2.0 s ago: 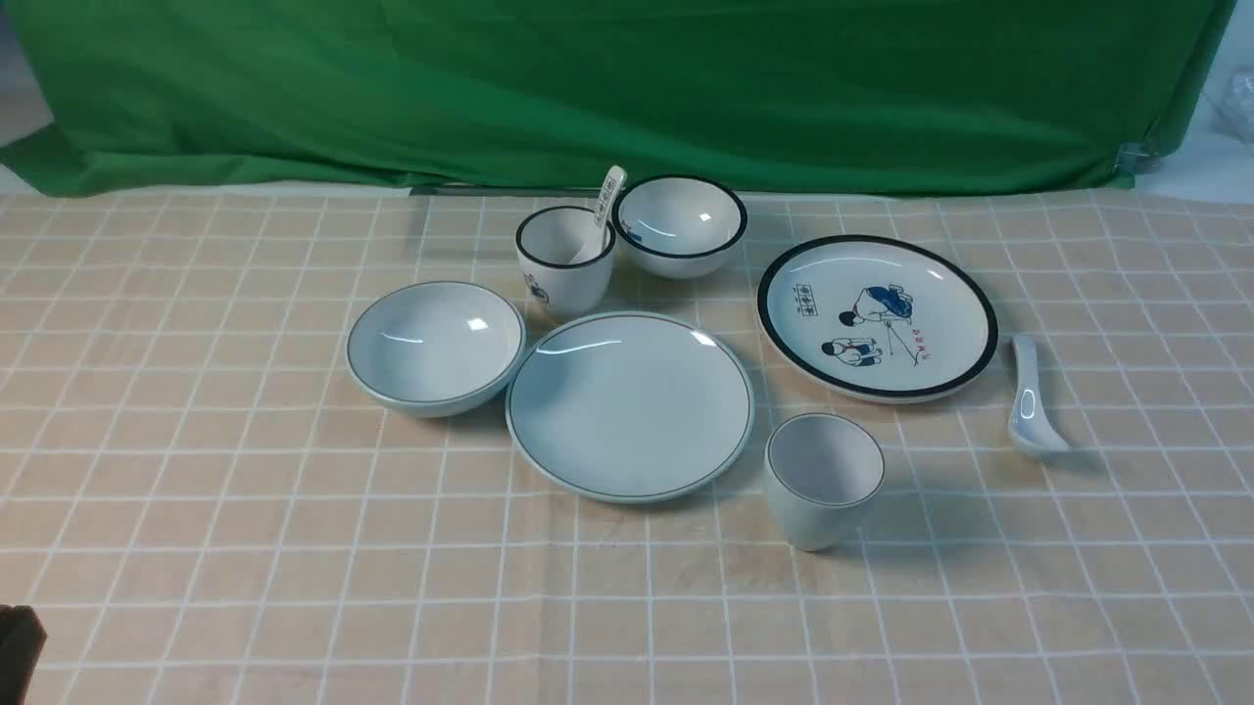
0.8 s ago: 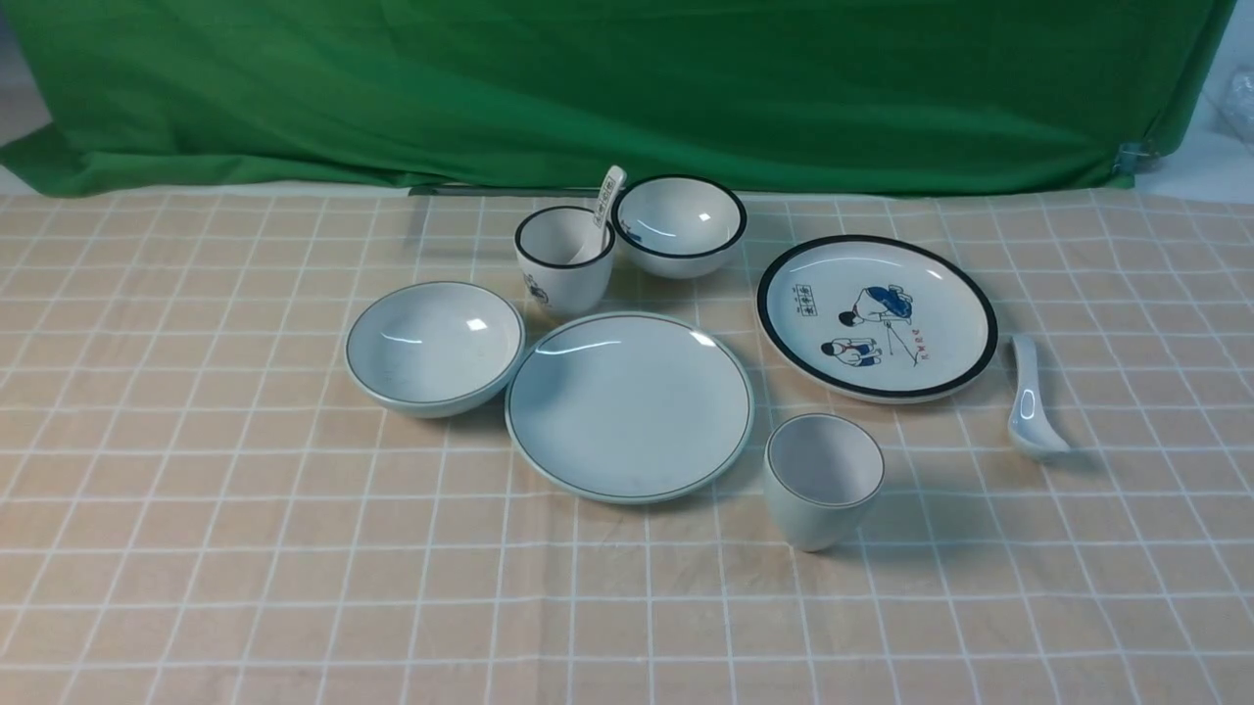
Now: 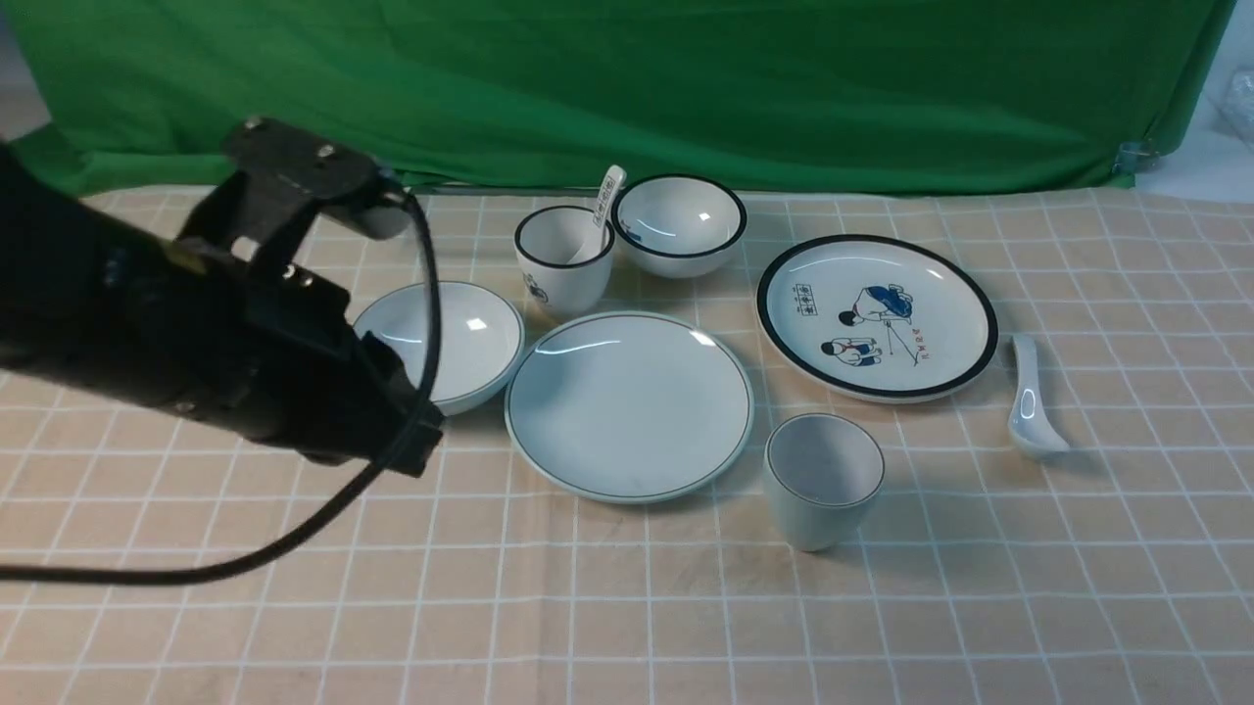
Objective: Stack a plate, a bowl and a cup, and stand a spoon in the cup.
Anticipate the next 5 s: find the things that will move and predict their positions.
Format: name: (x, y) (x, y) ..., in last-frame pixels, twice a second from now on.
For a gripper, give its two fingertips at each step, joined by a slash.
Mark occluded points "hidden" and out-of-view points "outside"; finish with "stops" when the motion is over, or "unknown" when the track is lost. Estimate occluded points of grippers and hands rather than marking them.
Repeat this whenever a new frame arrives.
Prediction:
pale bowl with thin rim: (435, 349) (435, 349) (433, 348) (455, 347) (586, 364) (623, 386) stops
plain pale cup: (825, 482) (825, 482) (825, 482) (825, 482) (825, 482) (825, 482) (825, 482) (820, 491) (805, 524) (830, 501) (851, 481)
robot's left gripper: (426, 422)/(427, 422) (463, 363)/(466, 368) (459, 368)/(476, 427) (456, 412)/(457, 416) (637, 441)/(638, 446) (650, 452)/(653, 470) (679, 309)/(709, 369) (432, 356)/(432, 356) (263, 473)/(263, 473) stops
robot's right gripper: outside outside outside outside outside outside (1071, 563)/(1115, 529) (753, 534)/(793, 485) (783, 530)/(788, 523) (846, 493)/(851, 488) (831, 438)/(871, 408)

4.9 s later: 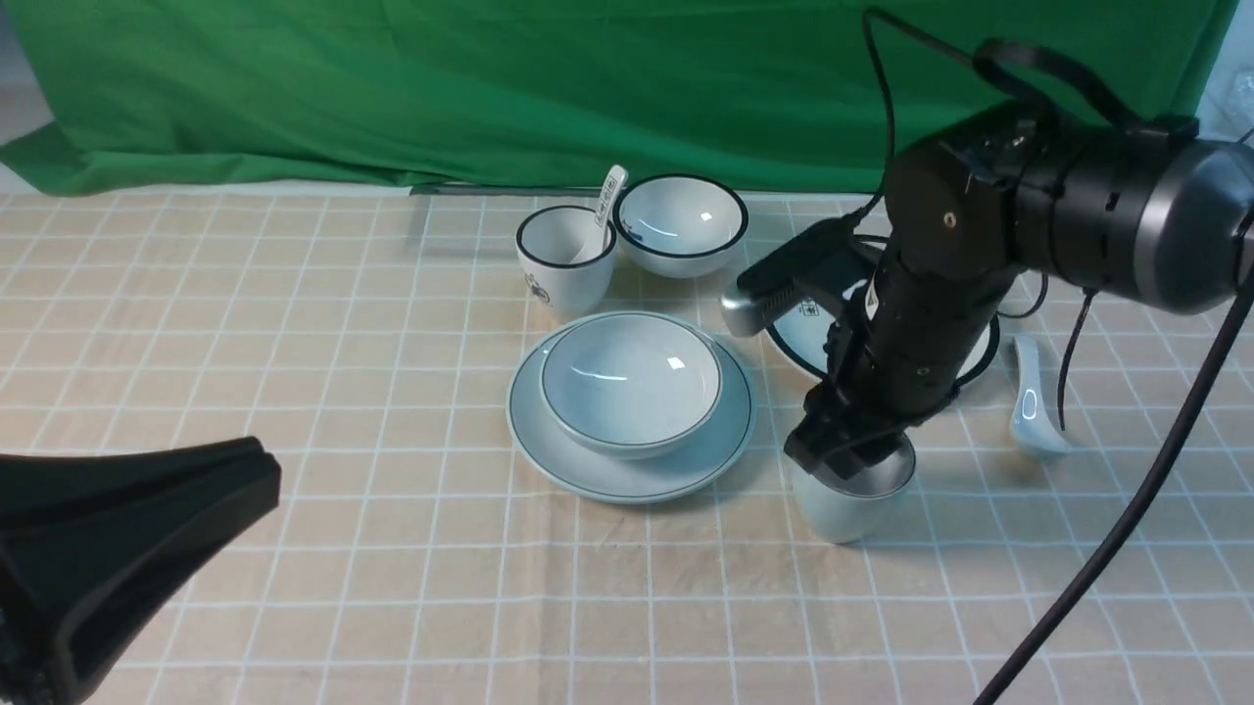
plain pale cup: (850, 482) (853, 481) (814, 460) (712, 410) (631, 370) stops
plain pale ceramic spoon: (1035, 401) (1035, 401) (1035, 401) (1035, 401) (1035, 401) (1035, 401) (1035, 401) (1035, 401) (1035, 401) (1057, 394) (1014, 365)
robot's left gripper: (263, 473)/(263, 473) (264, 474)/(265, 475) (272, 500)/(272, 500) (272, 504)/(273, 504) (272, 504)/(273, 504) (274, 512)/(274, 513) (275, 516)/(275, 517) (275, 516)/(275, 517) (275, 516)/(275, 517) (275, 518)/(275, 518) (272, 533)/(272, 534)
robot's right gripper: (836, 466)/(870, 437) (779, 504)/(819, 475) (757, 427)/(768, 420) (607, 387)/(617, 380) (587, 418)/(621, 392) (756, 172)/(793, 147) (999, 368)/(1054, 370) (1025, 368)/(1077, 374) (1010, 340)/(1059, 346) (1013, 379)/(1034, 380) (955, 254)/(978, 251)

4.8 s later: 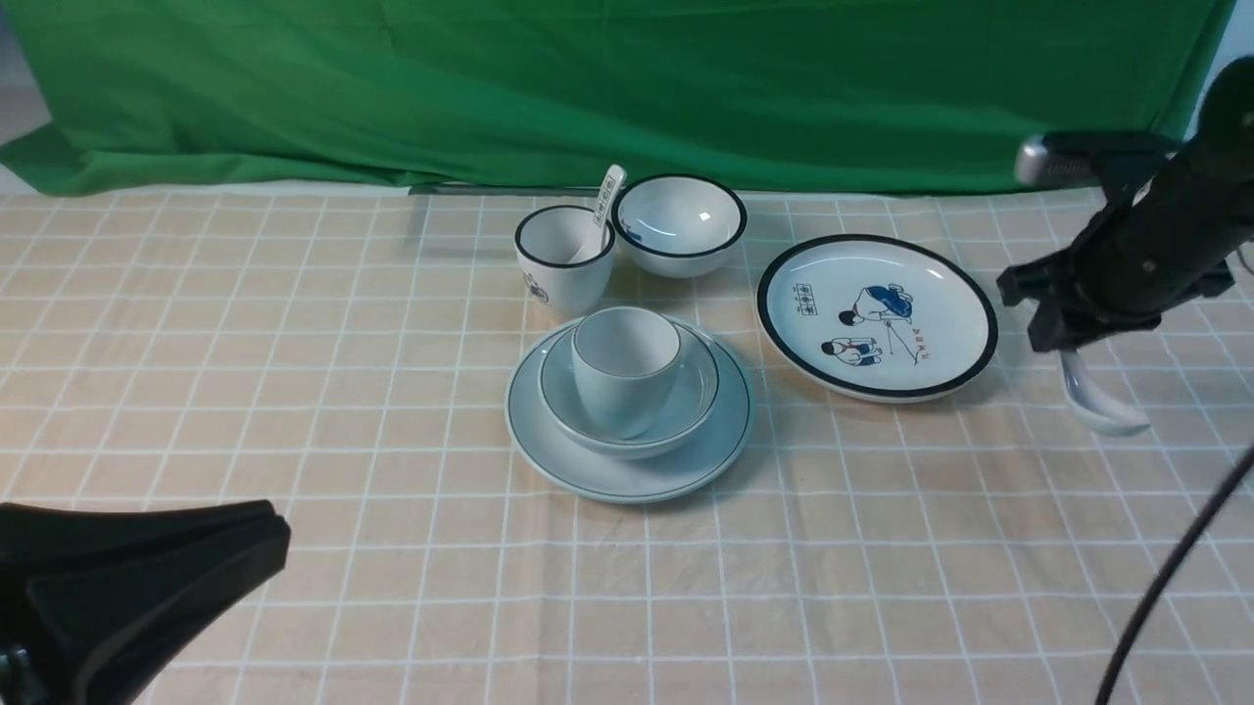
plain pale ceramic spoon: (1091, 382) (899, 339) (707, 296) (600, 288) (606, 308) stops
robot's left gripper: (273, 534)/(274, 534) (271, 533)/(272, 533) (271, 532)/(272, 533) (271, 533)/(272, 533) (225, 494)/(226, 494) (162, 563)/(163, 563) (220, 620)/(220, 620) (221, 622)/(221, 622) (220, 622)/(221, 623) (86, 521)/(87, 521) (58, 625)/(58, 625)
robot's right gripper: (1032, 342)/(1054, 341) (753, 156)/(781, 147) (566, 210)/(588, 202) (566, 263)/(600, 249) (651, 205)/(706, 189) (1040, 564)/(1044, 561) (1191, 523)/(1194, 522) outside outside stops

